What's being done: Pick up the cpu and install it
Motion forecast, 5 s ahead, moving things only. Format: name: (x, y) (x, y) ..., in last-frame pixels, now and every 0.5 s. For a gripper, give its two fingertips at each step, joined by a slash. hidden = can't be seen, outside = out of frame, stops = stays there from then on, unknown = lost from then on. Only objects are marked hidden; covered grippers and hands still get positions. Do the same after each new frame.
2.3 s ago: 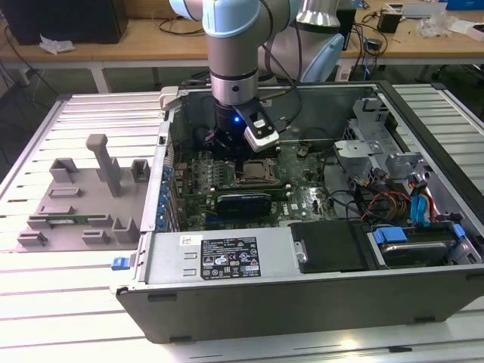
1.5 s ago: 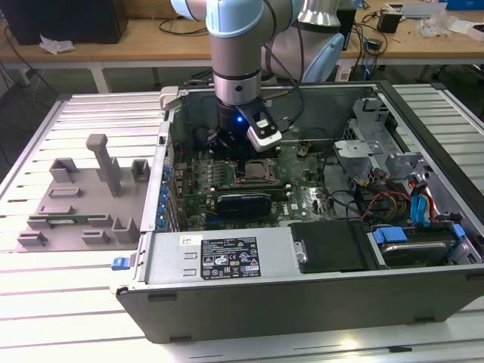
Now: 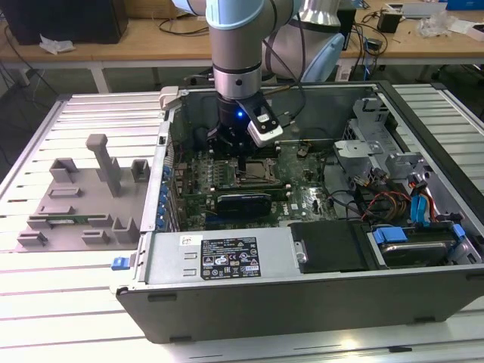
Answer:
gripper: (243, 169)/(243, 169) (243, 169)/(243, 169) (243, 169)/(243, 169) (242, 171)/(242, 171) (241, 172)/(241, 172) (237, 172)/(237, 172) (237, 171)/(236, 171) (237, 164)/(237, 164) (237, 161)/(237, 161) (237, 161)/(237, 161) (238, 165)/(237, 165)

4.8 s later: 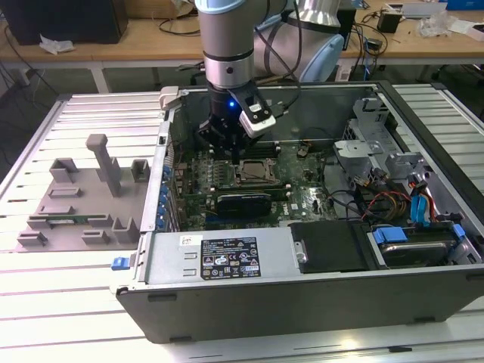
gripper: (237, 163)/(237, 163) (240, 168)/(239, 168) (242, 170)/(242, 170) (242, 172)/(242, 172) (241, 172)/(240, 172) (239, 172)/(239, 172) (239, 172)/(239, 172) (239, 170)/(239, 170) (239, 167)/(239, 167) (240, 170)/(239, 170) (240, 172)/(239, 172)

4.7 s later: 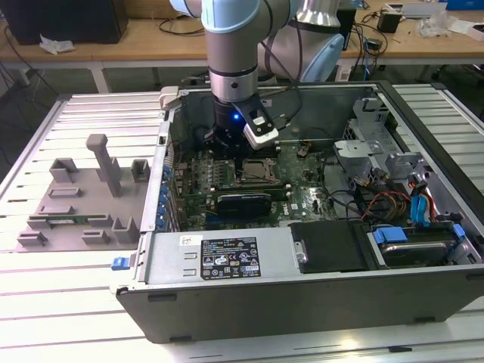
gripper: (240, 171)/(239, 171) (240, 173)/(239, 173) (239, 174)/(239, 174) (242, 175)/(241, 175) (244, 175)/(243, 175) (244, 173)/(244, 174) (245, 171)/(245, 171) (245, 168)/(245, 168) (246, 165)/(245, 165) (251, 165)/(251, 165) (256, 165)/(256, 165)

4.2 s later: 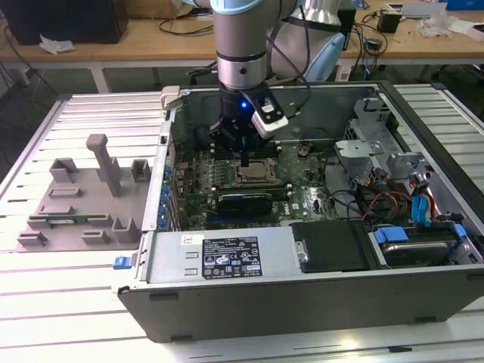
gripper: (246, 165)/(245, 165) (253, 165)/(253, 165) (257, 164)/(256, 164) (257, 159)/(257, 159) (257, 158)/(257, 158) (257, 158)/(257, 158) (257, 158)/(256, 158) (254, 158)/(254, 158) (253, 158)/(253, 158) (251, 158)/(250, 158) (248, 158)/(248, 158)

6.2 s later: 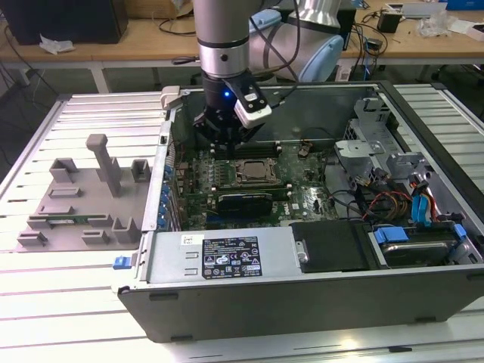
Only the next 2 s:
gripper: (233, 158)/(232, 158) (228, 158)/(228, 158) (226, 155)/(226, 155) (226, 150)/(225, 150) (225, 149)/(225, 149)

